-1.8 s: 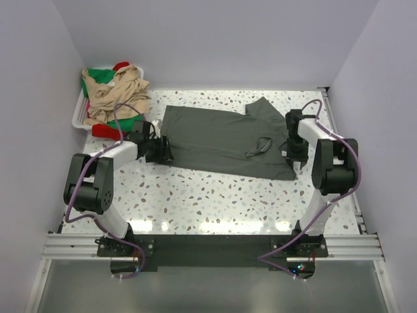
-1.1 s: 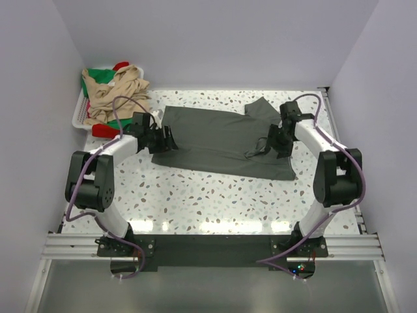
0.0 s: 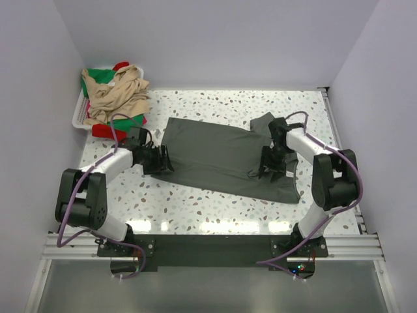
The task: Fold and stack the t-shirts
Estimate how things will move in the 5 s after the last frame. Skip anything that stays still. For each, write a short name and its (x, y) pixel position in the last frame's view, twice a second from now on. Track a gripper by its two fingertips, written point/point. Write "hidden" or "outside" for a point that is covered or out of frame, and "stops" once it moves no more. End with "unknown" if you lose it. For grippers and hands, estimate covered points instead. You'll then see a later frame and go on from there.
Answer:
dark gray t-shirt: (229, 160) (229, 160) (229, 160) (229, 160) (229, 160) (229, 160) (229, 160) (233, 176) stops
robot's left gripper: (161, 173)/(173, 170) (161, 169)/(174, 167) (161, 171)/(173, 168) (160, 173)/(173, 170) (156, 169)/(169, 167) (162, 154)/(174, 152) (165, 163)/(177, 160) (163, 180)/(175, 176) (163, 151)/(177, 148) (165, 137)/(179, 134) (166, 138)/(179, 135)
robot's right gripper: (260, 177)/(271, 181) (256, 175)/(266, 178) (251, 161)/(257, 163) (245, 159)/(249, 160) (249, 148)/(259, 151) (257, 165)/(269, 168) (256, 174)/(267, 177) (261, 190)/(273, 194) (269, 152)/(280, 156) (272, 128)/(279, 131) (271, 126)/(279, 128)

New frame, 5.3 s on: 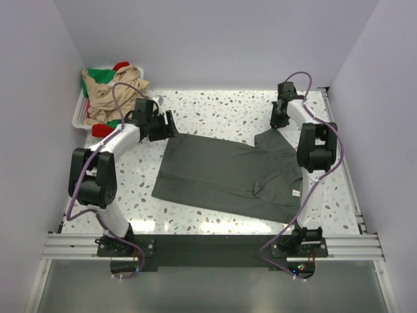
dark gray t-shirt: (233, 177) (233, 177) (234, 176) (236, 174) (239, 170) (241, 165) (240, 170) (238, 174) stops
robot's left gripper: (165, 138)/(179, 135) (168, 132)/(178, 130) (170, 131)/(177, 130) (176, 130)/(177, 130) (182, 123)/(182, 123) (184, 118)/(184, 118) (176, 126)/(176, 126) (172, 140)/(172, 140) (164, 145)/(174, 145) (179, 136)/(189, 135) (180, 145)/(190, 144)
robot's right gripper: (273, 127)/(276, 127) (281, 128)/(281, 128) (287, 130)/(287, 130) (287, 130)/(287, 130) (293, 120)/(293, 120) (296, 120)/(296, 120) (301, 146)/(301, 146) (299, 170)/(299, 170) (291, 184)/(302, 190) (280, 169)/(289, 174) (265, 170)/(273, 175)

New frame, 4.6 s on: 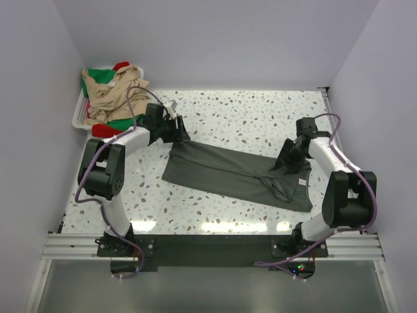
robot's left gripper: (180, 140)/(190, 139) (179, 147)/(189, 146) (178, 149)/(189, 148) (178, 150)/(188, 148) (178, 150)/(188, 149) (178, 151)/(188, 150) (178, 152)/(188, 151) (177, 148)/(188, 146) stops
robot's right gripper: (275, 167)/(284, 172) (265, 173)/(273, 177) (264, 179)/(271, 183) (264, 186)/(271, 189) (257, 183)/(264, 186) (252, 187)/(259, 189) (254, 178)/(267, 181) (279, 163)/(291, 167) (292, 163)/(303, 167) (297, 165)/(301, 167) (301, 171)/(303, 172)

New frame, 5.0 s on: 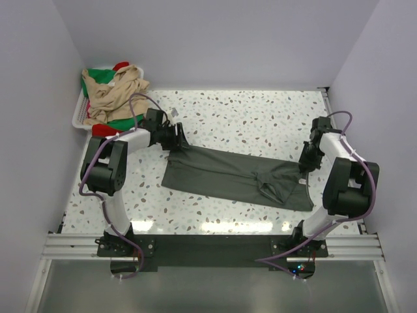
dark gray t-shirt: (237, 178) (236, 178) (233, 176) (233, 176) (233, 174) (232, 164) (233, 160) (233, 160) (233, 161) (236, 164) (243, 164)
robot's left gripper: (179, 149)/(189, 147) (179, 149)/(189, 147) (173, 149)/(184, 148) (177, 149)/(189, 150) (176, 163)/(188, 164) (175, 173)/(187, 173) (185, 190)/(195, 191) (184, 187)/(195, 188) (188, 191)/(198, 193) (201, 204)/(211, 207) (223, 211)/(232, 213)
robot's right gripper: (302, 172)/(303, 172) (301, 180)/(303, 180) (302, 171)/(313, 175) (290, 163)/(303, 168) (277, 175)/(288, 180) (271, 147)/(282, 151) (260, 121)/(272, 127) (261, 122)/(275, 128) (256, 137)/(270, 142) (257, 136)/(271, 140) (257, 129)/(271, 132)

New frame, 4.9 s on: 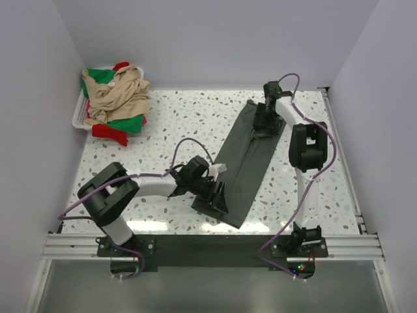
robot's left gripper: (219, 210)/(228, 212) (231, 202)/(240, 207) (204, 205)/(215, 210) (205, 203)/(217, 208) (198, 203)/(205, 206) (203, 205)/(206, 206) (204, 206)/(206, 207) (207, 208)/(207, 208) (214, 211)/(214, 211) (225, 211)/(225, 211) (233, 214)/(233, 214)
robot's right gripper: (257, 130)/(271, 133) (257, 129)/(272, 132) (255, 170)/(272, 173) (247, 201)/(262, 204) (240, 212)/(255, 216) (241, 214)/(256, 219) (242, 215)/(256, 220) stops

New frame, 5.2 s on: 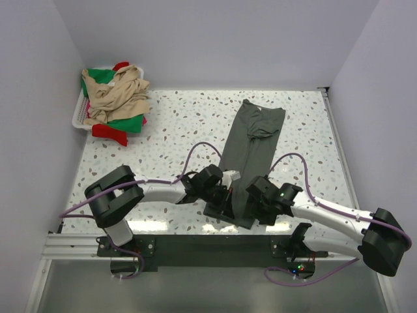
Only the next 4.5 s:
dark gray t-shirt: (246, 164) (246, 164) (246, 164) (246, 164) (246, 164) (246, 165) (246, 165) (248, 160) (251, 151) (251, 147)
robot's left gripper: (234, 218)/(234, 218) (228, 216)/(236, 220) (213, 201)/(222, 205) (199, 206)/(210, 209) (199, 210)/(207, 213) (207, 213)/(207, 213) (205, 210)/(205, 210) (212, 200)/(212, 200) (221, 175)/(221, 175) (230, 148)/(230, 148)
robot's right gripper: (244, 217)/(259, 222) (244, 217)/(259, 223) (243, 221)/(257, 226) (243, 222)/(255, 226) (244, 224)/(252, 227) (248, 225)/(248, 226) (250, 227)/(250, 227) (249, 213)/(249, 213) (261, 186)/(261, 186) (269, 166)/(269, 166)

